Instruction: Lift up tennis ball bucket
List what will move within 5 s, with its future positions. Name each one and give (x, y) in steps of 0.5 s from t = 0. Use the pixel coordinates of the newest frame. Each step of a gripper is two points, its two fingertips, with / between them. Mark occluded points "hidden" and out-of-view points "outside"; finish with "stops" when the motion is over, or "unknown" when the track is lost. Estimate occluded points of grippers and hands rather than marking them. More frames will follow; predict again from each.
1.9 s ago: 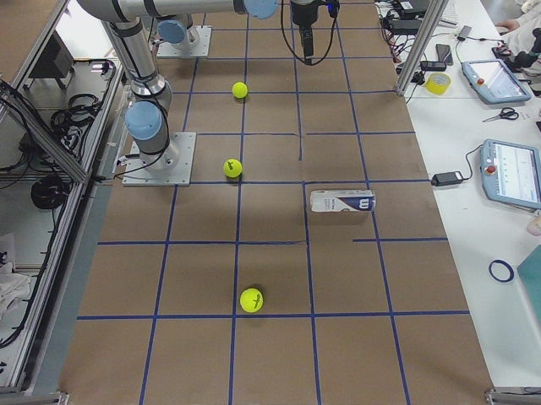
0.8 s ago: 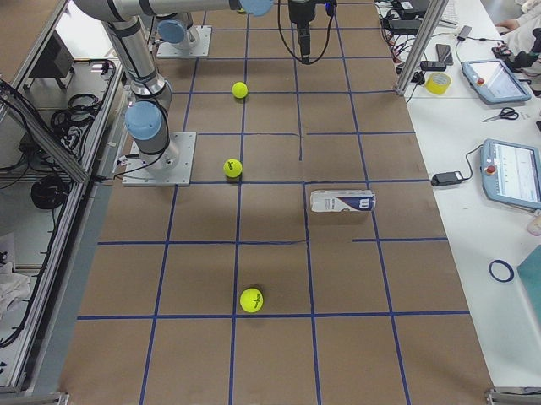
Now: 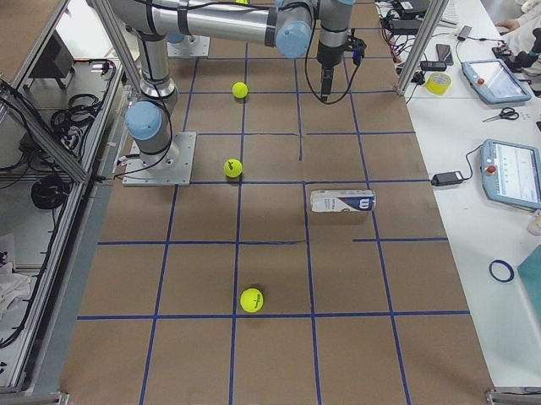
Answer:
clear tennis ball can: (342, 201) (342, 201) (342, 201) (342, 201) (342, 201) (342, 201) (342, 200) (342, 199) (337, 176) (331, 147) (325, 121)
robot's right gripper: (325, 85)/(324, 102) (352, 134)/(350, 152) (366, 174)/(367, 193) (363, 189)/(366, 209) (362, 196)/(367, 216) (364, 194)/(369, 214) (363, 195)/(368, 214) (362, 196)/(366, 212) (360, 187)/(363, 203) (355, 153)/(359, 167) (338, 108)/(346, 119)

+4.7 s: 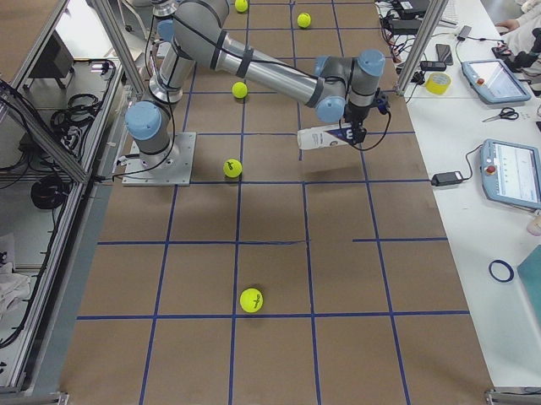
clear tennis ball can: (329, 136) (322, 112) (315, 88) (309, 76) (304, 76) (303, 78) stops
robot's right gripper: (348, 133)/(354, 147) (332, 94)/(343, 104) (318, 70)/(332, 75) (305, 63)/(320, 64) (296, 67)/(310, 65) (295, 67)/(309, 65) (296, 67)/(310, 66) (297, 67)/(312, 67) (295, 67)/(313, 68) (295, 67)/(313, 67) (299, 63)/(318, 64)

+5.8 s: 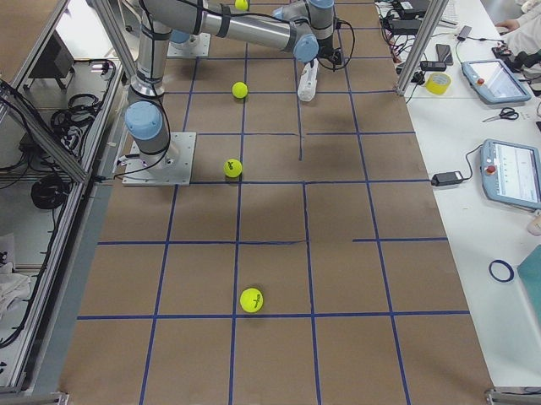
clear tennis ball can: (309, 81) (310, 81) (310, 81) (310, 80) (309, 80) (309, 80) (311, 76) (313, 61) (316, 47) (317, 38) (321, 34)
robot's left gripper: (303, 13)/(301, 15) (312, 38)/(312, 37) (318, 52)/(318, 48) (315, 59)/(316, 56) (314, 65)/(316, 60) (314, 67)/(317, 62) (318, 60)/(318, 60) (322, 44)/(322, 44) (320, 30)/(320, 30) (321, 26)/(321, 26) (324, 26)/(324, 26)
robot's right gripper: (313, 67)/(333, 70) (310, 70)/(330, 78) (302, 65)/(318, 78) (300, 57)/(308, 72) (303, 47)/(304, 63) (300, 49)/(298, 65) (298, 49)/(296, 65) (296, 44)/(293, 60) (293, 40)/(291, 56) stops

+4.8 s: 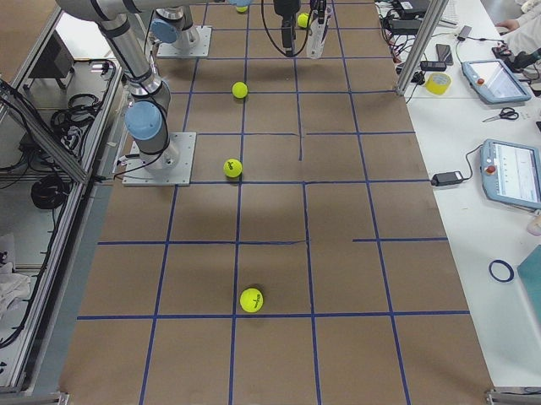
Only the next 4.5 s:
clear tennis ball can: (319, 31) (324, 40) (328, 46) stops
robot's left gripper: (322, 24)/(322, 24) (329, 34)/(329, 34) (330, 41)/(330, 41) (329, 35)/(328, 43) (325, 19)/(323, 33) outside/(302, 12) outside/(280, 6) outside outside outside

